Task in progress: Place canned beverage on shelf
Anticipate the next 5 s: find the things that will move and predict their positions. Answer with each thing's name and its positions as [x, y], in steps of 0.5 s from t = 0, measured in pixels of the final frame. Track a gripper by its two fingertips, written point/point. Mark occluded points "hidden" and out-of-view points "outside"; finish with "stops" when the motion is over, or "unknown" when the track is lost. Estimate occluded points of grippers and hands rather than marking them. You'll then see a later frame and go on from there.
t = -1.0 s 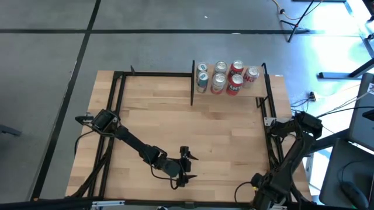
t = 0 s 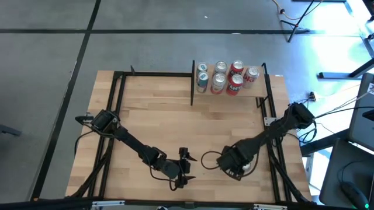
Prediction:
silver Diet Coke can: [244, 164] hidden hidden hidden hidden hidden [249, 104] [250, 93] [250, 87] stops
robot's right gripper: [239, 170]/[243, 159] [240, 173]/[245, 159] [245, 177]/[251, 161] [241, 178]/[244, 163] [241, 176]/[243, 164] [244, 151]/[248, 140] [246, 116]/[252, 106] [248, 99]/[254, 90] [250, 92]/[257, 83] [249, 90]/[255, 81] [247, 90]/[255, 79]

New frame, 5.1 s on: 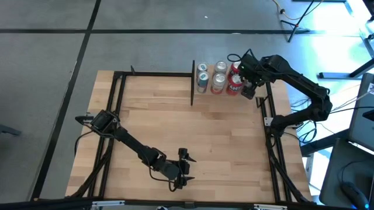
robot's left gripper: [196, 162]/[195, 177] [196, 162]/[195, 177] [196, 162]/[195, 177] [197, 162]/[196, 174] [193, 155]/[193, 156] [174, 132]/[174, 132] [156, 122]/[156, 123] [148, 121]/[148, 121] [148, 114]/[148, 114] stops
robot's right gripper: [247, 90]/[256, 78] [248, 89]/[257, 76] [241, 90]/[250, 79] [227, 120]/[229, 109] [227, 128]/[227, 128] [234, 130]/[234, 129] stops

